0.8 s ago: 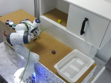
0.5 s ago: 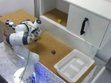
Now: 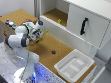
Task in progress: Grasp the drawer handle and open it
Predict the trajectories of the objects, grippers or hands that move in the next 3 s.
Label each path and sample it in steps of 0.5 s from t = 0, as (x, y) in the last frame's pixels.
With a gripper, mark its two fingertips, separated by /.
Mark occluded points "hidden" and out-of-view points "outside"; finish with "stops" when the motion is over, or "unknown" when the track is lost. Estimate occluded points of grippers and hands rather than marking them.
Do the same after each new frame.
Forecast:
wooden drawer with black handle: (22, 29) (23, 30) (24, 31) (25, 32) (26, 33) (26, 33) (27, 34)
gripper: (36, 35)/(35, 34) (37, 36)/(36, 35) (38, 36)/(37, 35) (40, 37)/(39, 36) (41, 38)/(40, 37) (42, 38)/(40, 37) (43, 39)/(41, 37)

